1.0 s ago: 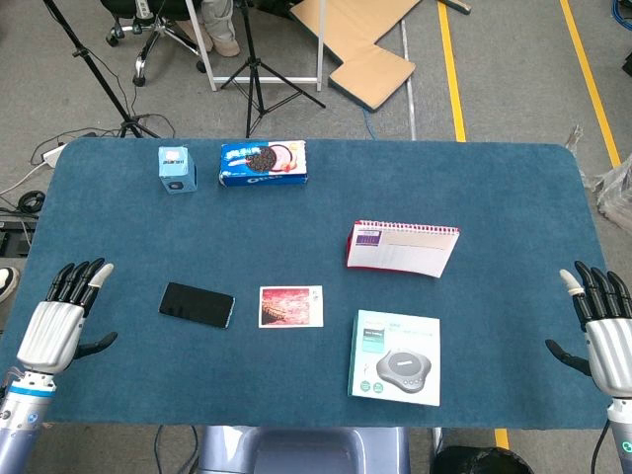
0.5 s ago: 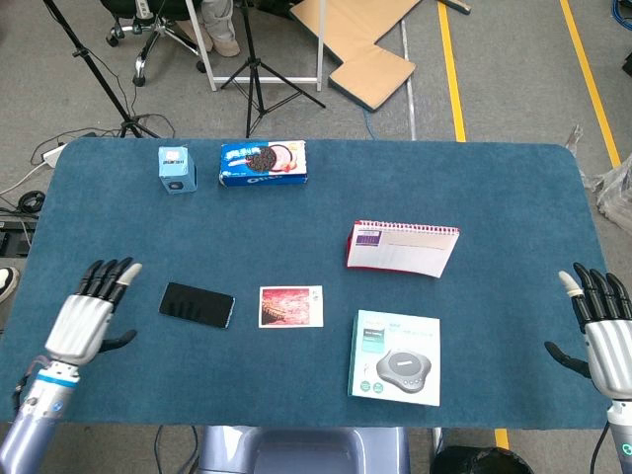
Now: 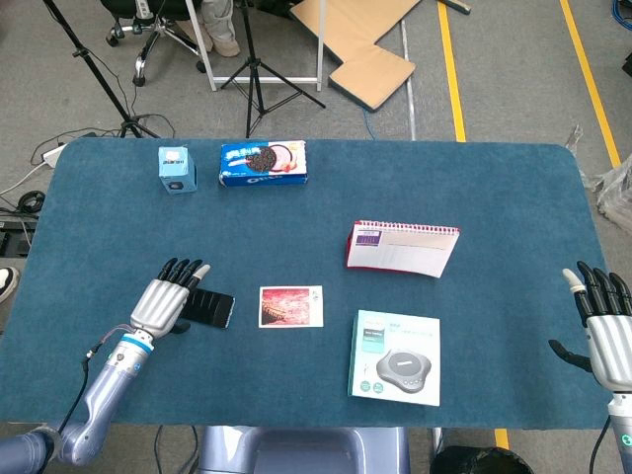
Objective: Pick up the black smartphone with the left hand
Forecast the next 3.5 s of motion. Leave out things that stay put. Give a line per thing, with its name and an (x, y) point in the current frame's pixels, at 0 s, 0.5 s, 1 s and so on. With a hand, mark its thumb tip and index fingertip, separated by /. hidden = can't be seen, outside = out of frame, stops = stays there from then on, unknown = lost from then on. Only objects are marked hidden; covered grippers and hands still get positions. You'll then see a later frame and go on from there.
black smartphone: (197, 305) (197, 305) (198, 304) (199, 304) (199, 302) (198, 305) (202, 302) (206, 289)
left robot hand: (189, 325)/(208, 267) (191, 326)/(209, 268) (191, 323)/(209, 264) (193, 322)/(211, 265) (191, 318)/(210, 273) (189, 318)/(208, 288) (195, 309)/(213, 288) (202, 289)/(220, 271)

